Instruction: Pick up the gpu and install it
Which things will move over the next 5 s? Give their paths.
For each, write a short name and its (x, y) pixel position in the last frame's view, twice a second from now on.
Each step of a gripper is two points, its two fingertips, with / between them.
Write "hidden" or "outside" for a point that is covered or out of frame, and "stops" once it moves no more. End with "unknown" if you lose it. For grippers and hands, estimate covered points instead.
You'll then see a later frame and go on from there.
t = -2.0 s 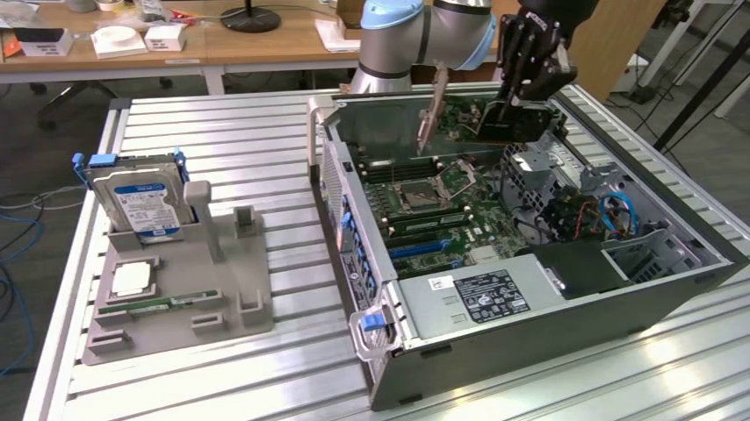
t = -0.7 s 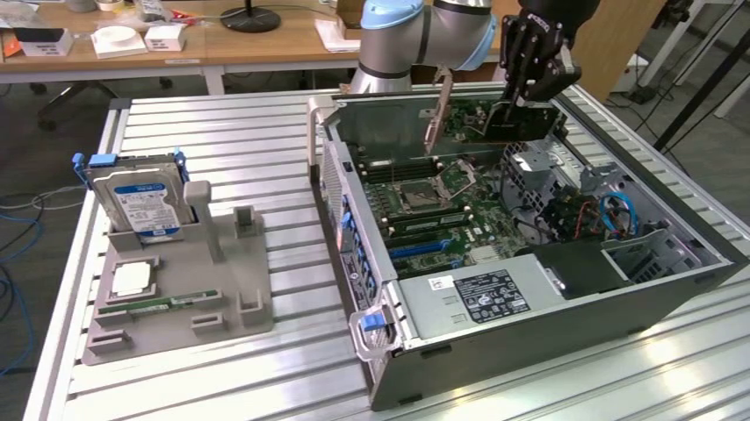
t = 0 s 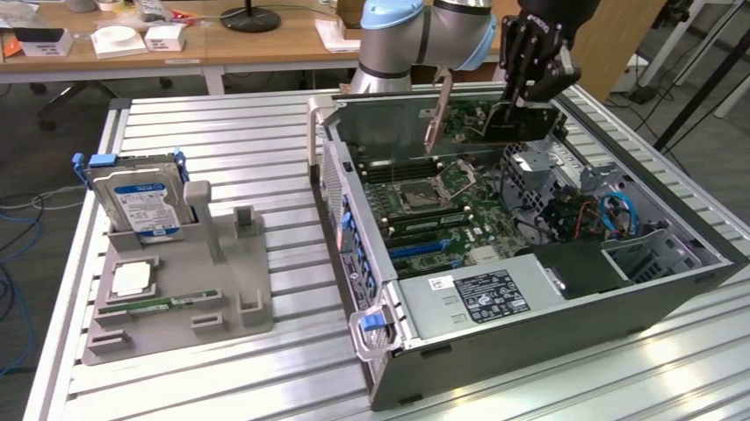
graphics card: (496, 118) (495, 120) (494, 122) (494, 123) (493, 125) (492, 126) (489, 126) (487, 127) stops
black robot gripper: (519, 106)/(516, 101) (518, 109)/(515, 103) (518, 110)/(514, 105) (517, 112)/(514, 106) (517, 113)/(513, 107) (517, 115)/(513, 109) (514, 114)/(510, 108) (511, 114)/(508, 108) (509, 114)/(506, 108) stops

